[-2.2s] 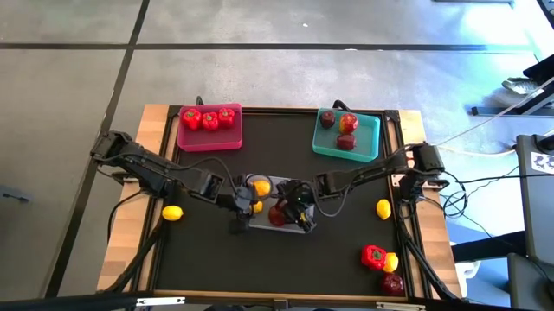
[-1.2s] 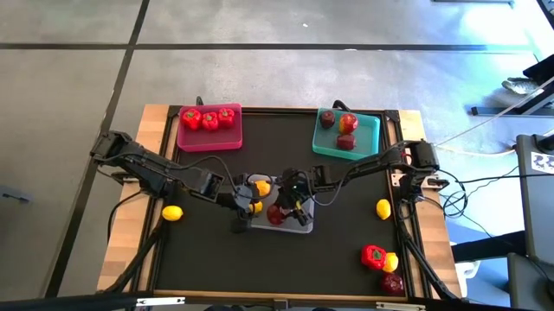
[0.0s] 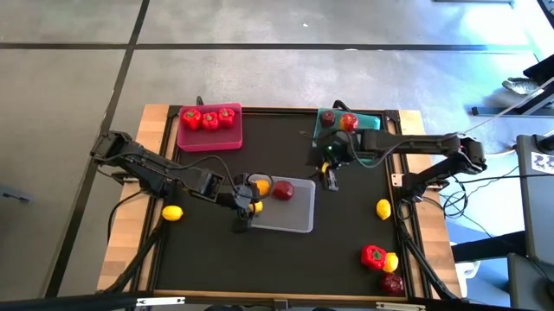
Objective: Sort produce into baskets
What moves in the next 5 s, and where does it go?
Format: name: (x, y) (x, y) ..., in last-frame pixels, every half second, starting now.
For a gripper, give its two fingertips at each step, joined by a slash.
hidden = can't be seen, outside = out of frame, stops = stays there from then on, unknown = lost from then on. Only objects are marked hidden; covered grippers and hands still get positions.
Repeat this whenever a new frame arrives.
large dark red apple: (283, 190) (281, 191) (280, 192) (281, 194) (281, 194) (285, 185) (290, 176) (288, 181) (281, 194) (275, 207) (272, 213)
left gripper: (255, 217)/(259, 194) (267, 208)/(271, 184) (278, 203)/(280, 181) (282, 204)/(285, 182) (282, 203)/(285, 184) (285, 194)/(287, 175) (289, 184)/(290, 166) (289, 184)/(290, 164) (288, 184)/(290, 162) (288, 183)/(289, 160) (278, 196)/(281, 172)
right gripper: (310, 175)/(306, 163) (307, 183)/(303, 164) (306, 187)/(302, 164) (306, 187)/(302, 164) (309, 187)/(304, 164) (309, 186)/(306, 163) (307, 184)/(305, 161) (303, 183)/(302, 161) (300, 184)/(299, 162) stops

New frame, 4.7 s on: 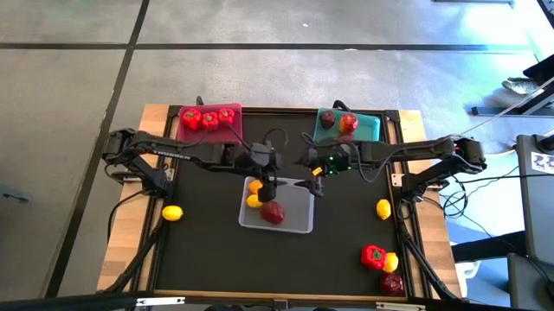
large dark red apple: (272, 213) (273, 213) (277, 212) (287, 210) (288, 205) (286, 205) (290, 200) (307, 176) (326, 141) (330, 130) (329, 138)
left gripper: (287, 183)/(288, 159) (271, 204)/(276, 181) (267, 209)/(272, 189) (274, 206)/(278, 187) (278, 200)/(280, 189) (278, 200)/(280, 189) (275, 199)/(278, 184) (271, 197)/(275, 174) stops
right gripper: (295, 184)/(294, 162) (297, 186)/(297, 164) (293, 205)/(289, 184) (291, 216)/(284, 198) (290, 214)/(283, 196) (289, 213)/(282, 197) (292, 208)/(287, 192) (309, 184)/(305, 168) (325, 149)/(324, 133) (326, 138)/(329, 122) (325, 147)/(328, 129)

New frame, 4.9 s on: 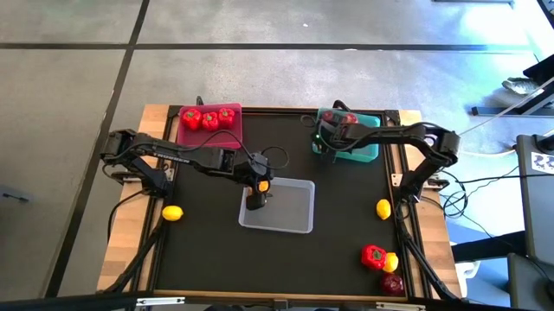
yellow lemon: (383, 209) (383, 209) (383, 209) (383, 209) hidden hidden hidden hidden hidden hidden (320, 194)
right gripper: (325, 145)/(328, 129) (323, 153)/(327, 132) (331, 173)/(331, 152) (345, 202)/(338, 182) (365, 215)/(357, 195) (378, 220)/(369, 199) (381, 219)/(372, 200) (378, 217)/(370, 201) (373, 215)/(365, 201) (362, 212)/(355, 199) (329, 205)/(323, 191)

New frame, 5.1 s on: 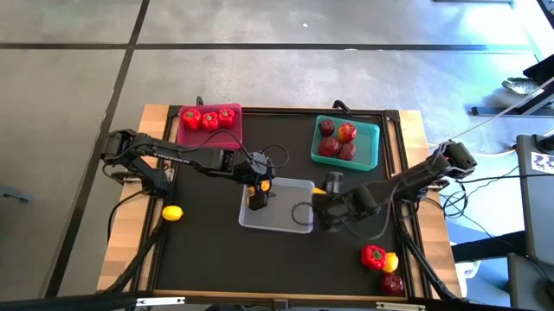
yellow lemon: (320, 194) hidden hidden hidden (296, 193) stops
right gripper: (322, 203)/(316, 189) (297, 197)/(293, 183) (298, 200)/(294, 185) (300, 204)/(296, 183) (315, 210)/(309, 189) (344, 230)/(332, 210) (368, 249)/(352, 230) (379, 263)/(362, 246) stops

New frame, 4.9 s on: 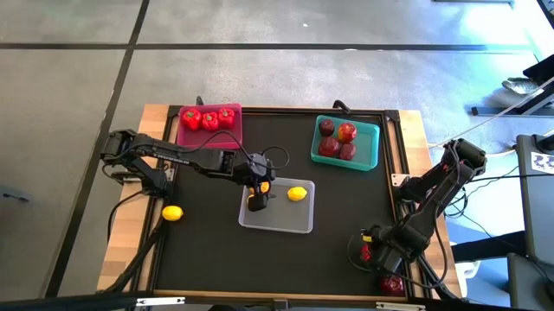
red bell pepper: (372, 254) (367, 250) (362, 246) (351, 230) (329, 196) (308, 162) (301, 160) (295, 157) (288, 155) (284, 154) (282, 154)
left gripper: (276, 196)/(278, 174) (275, 197)/(278, 175) (275, 199)/(277, 176) (271, 197)/(273, 174) (261, 190)/(263, 168) (252, 184)/(254, 162) (257, 180)/(257, 158) (262, 177)/(261, 155) (266, 174)/(264, 152) (269, 171)/(266, 149) (278, 167)/(275, 144)
right gripper: (378, 262)/(364, 246) (373, 257)/(360, 241) (368, 253)/(355, 236) (355, 237)/(345, 219) (332, 204)/(325, 187) (309, 171)/(306, 154) (302, 168)/(299, 151) (295, 165)/(293, 149) (288, 162)/(287, 147) (286, 163)/(287, 143) (294, 164)/(294, 142)

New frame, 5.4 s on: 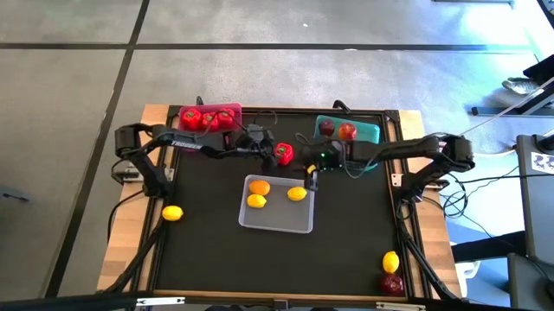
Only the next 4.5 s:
red bell pepper: (282, 154) (282, 154) (283, 153) (277, 143) (235, 120) (227, 123) (222, 128) (225, 131) stops
left gripper: (282, 163)/(280, 141) (285, 162)/(282, 143) (285, 160)/(282, 146) (277, 150)/(276, 136) (240, 128)/(235, 114) (232, 131)/(227, 117) (229, 135)/(221, 120) (233, 142)/(225, 120) stops

